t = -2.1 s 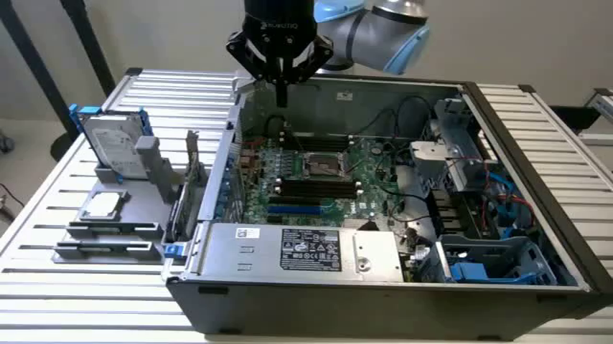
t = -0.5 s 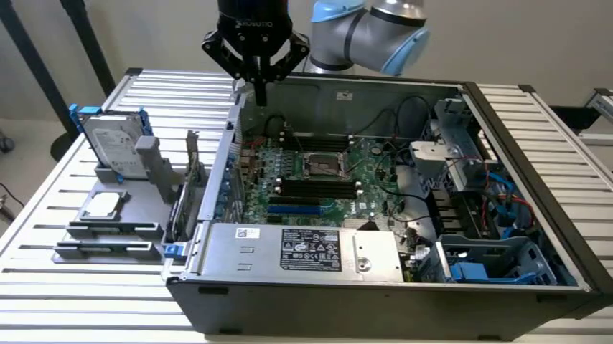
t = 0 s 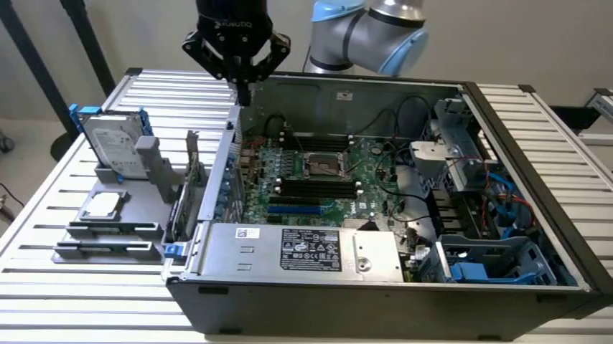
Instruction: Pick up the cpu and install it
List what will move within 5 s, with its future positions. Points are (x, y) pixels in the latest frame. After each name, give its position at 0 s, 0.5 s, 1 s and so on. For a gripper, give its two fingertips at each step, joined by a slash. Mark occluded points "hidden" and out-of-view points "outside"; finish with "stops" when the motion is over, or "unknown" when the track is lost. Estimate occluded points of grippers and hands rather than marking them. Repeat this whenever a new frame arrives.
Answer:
gripper: (246, 104)/(246, 104) (230, 105)/(230, 105) (214, 105)/(214, 105) (198, 105)/(198, 105) (182, 105)/(181, 105) (165, 105)/(165, 105) (149, 105)/(148, 105) (132, 105)/(132, 105) (116, 105)/(115, 105) (100, 105)/(99, 105) (83, 106)/(83, 106)

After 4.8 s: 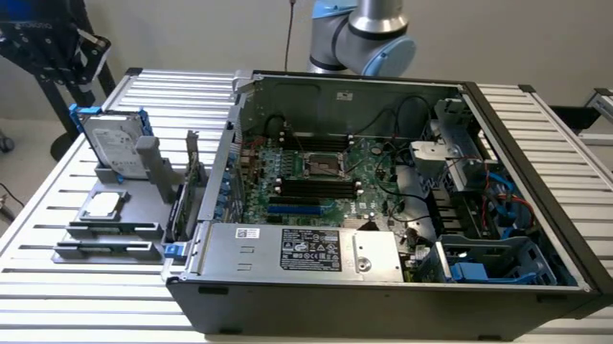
gripper: (90, 106)/(89, 106) (74, 106)/(73, 106) (71, 106)/(71, 106) (71, 106)/(71, 106) (71, 106)/(71, 106) (75, 106)/(67, 106) (83, 107)/(59, 106) (90, 110)/(55, 109) (94, 116)/(54, 115) (95, 122)/(55, 121) (95, 128)/(56, 127)

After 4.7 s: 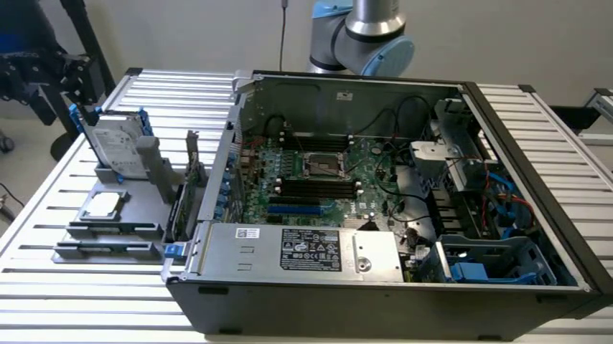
gripper: (95, 124)/(56, 124) (95, 130)/(56, 129) (94, 135)/(55, 135) (94, 141)/(55, 141) (95, 147)/(57, 147) (96, 153)/(58, 152) (98, 158)/(61, 157) (101, 162)/(64, 162) (103, 166)/(67, 166) (105, 170)/(70, 170) (107, 174)/(72, 174)

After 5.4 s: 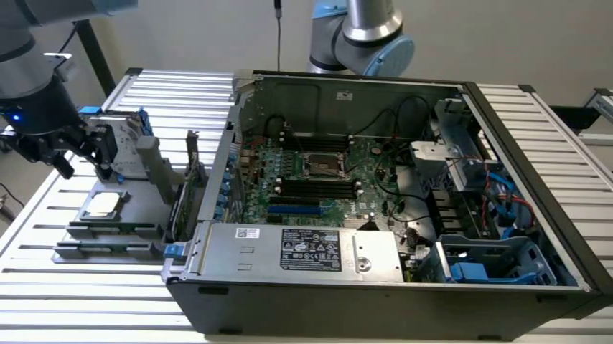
gripper: (109, 178)/(73, 178) (110, 184)/(75, 184) (111, 188)/(77, 188) (113, 193)/(79, 193) (114, 197)/(81, 197) (117, 201)/(83, 201) (117, 202)/(84, 201) (117, 202)/(84, 202) stops

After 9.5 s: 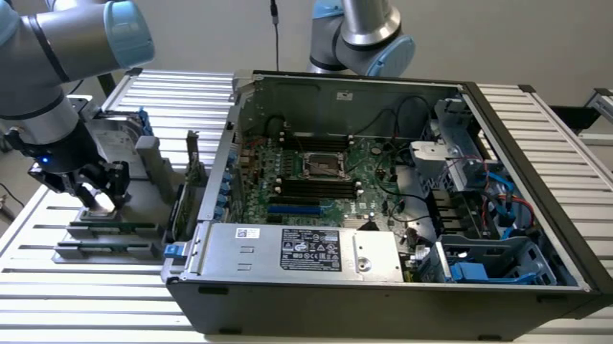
square silver CPU: (102, 204) (102, 204) (101, 203) (101, 202) (100, 200) (97, 197) (93, 193) (89, 188) (83, 180) (76, 171) (73, 161)
gripper: (120, 206)/(93, 206) (119, 206)/(93, 206) (119, 206)/(92, 206) (117, 205)/(91, 204) (116, 203)/(89, 203) (114, 201)/(88, 200) (112, 198)/(85, 197) (108, 192)/(80, 191) (103, 184)/(74, 183) (97, 175)/(67, 174) (93, 165)/(62, 163)

